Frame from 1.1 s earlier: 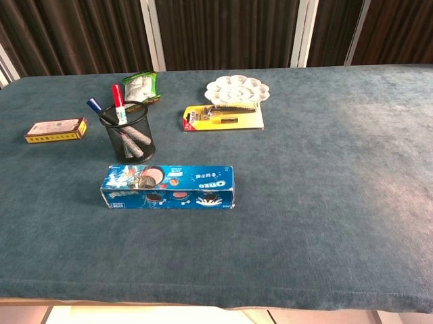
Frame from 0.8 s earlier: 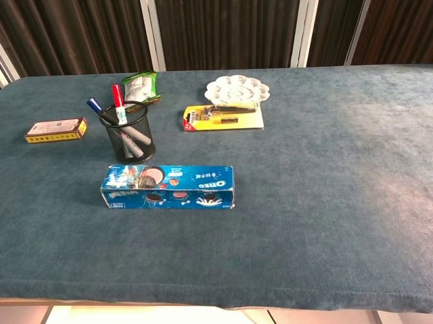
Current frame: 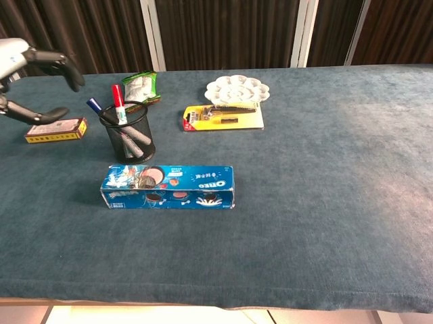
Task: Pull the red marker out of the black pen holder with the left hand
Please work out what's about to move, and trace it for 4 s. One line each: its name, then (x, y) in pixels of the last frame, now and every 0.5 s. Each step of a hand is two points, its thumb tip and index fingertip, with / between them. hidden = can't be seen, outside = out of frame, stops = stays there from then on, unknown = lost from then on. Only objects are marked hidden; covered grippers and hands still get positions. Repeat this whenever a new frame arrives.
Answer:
white marker with black cap: (126, 128) (126, 128) (126, 128) (125, 128) (121, 116) (113, 95) (171, 117) (185, 135) (173, 154)
marker with blue cap: (116, 128) (116, 128) (116, 128) (115, 129) (121, 129) stops
left robot hand: (68, 110)/(83, 84) (112, 115)/(123, 97) (108, 122)/(113, 110) (106, 124)/(111, 116) (102, 111)/(105, 101) (84, 91)/(85, 79) (148, 113)/(150, 102) (137, 117)/(141, 85) (77, 112)/(84, 44)

